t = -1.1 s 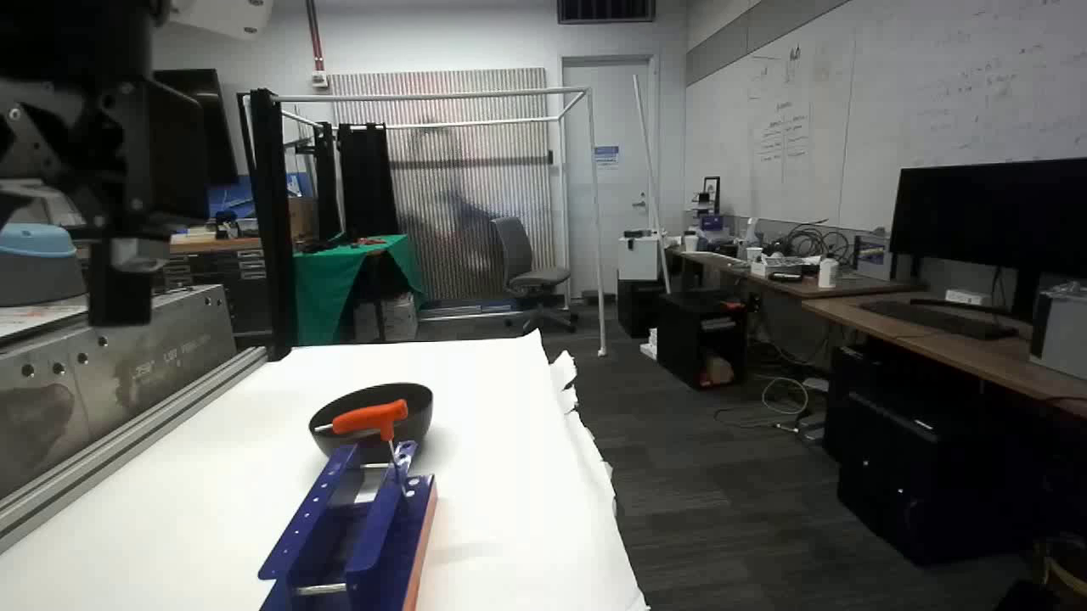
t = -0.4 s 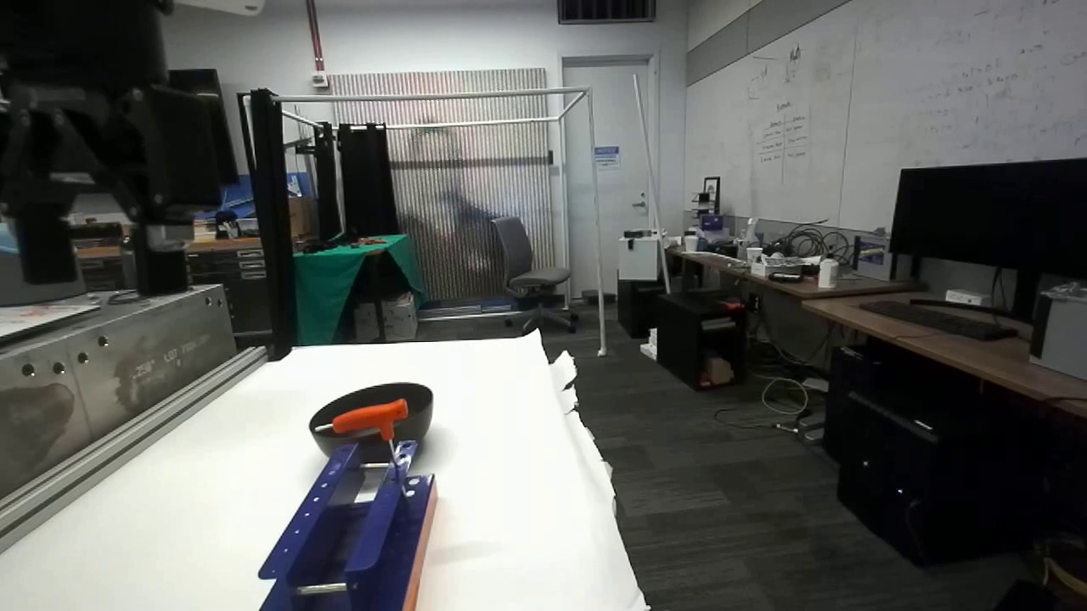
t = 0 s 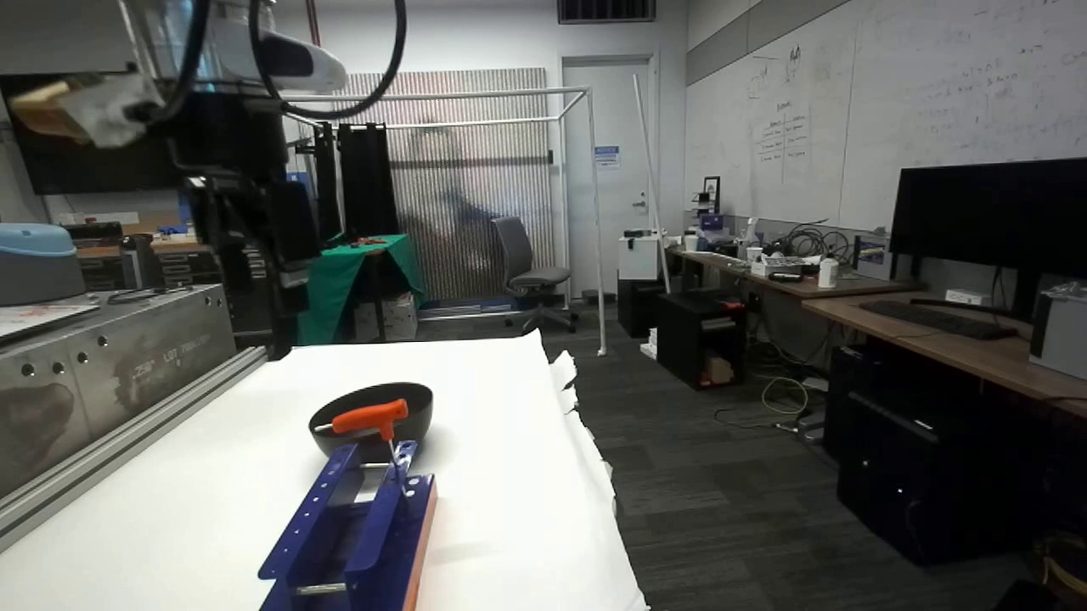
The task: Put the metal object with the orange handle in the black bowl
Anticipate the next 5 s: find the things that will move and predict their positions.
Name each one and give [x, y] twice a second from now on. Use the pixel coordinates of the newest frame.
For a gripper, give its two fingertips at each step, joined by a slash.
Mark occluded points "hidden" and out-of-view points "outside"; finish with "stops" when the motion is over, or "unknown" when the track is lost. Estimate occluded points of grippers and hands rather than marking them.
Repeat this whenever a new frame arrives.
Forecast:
orange-handled hex key: [379, 433] [379, 433] [379, 433] [368, 427] [354, 409] [320, 318] [309, 306] [324, 372] [324, 400] [323, 428] [323, 445]
gripper: [293, 312]/[242, 295] [395, 378]/[373, 360] [422, 424]/[413, 408] [394, 419]/[391, 413] [383, 396]/[380, 391] [344, 281]/[342, 277] [334, 294]/[331, 287] [350, 364]/[345, 355] [355, 385]/[349, 376] [357, 390]/[351, 379] [365, 395]/[347, 359]

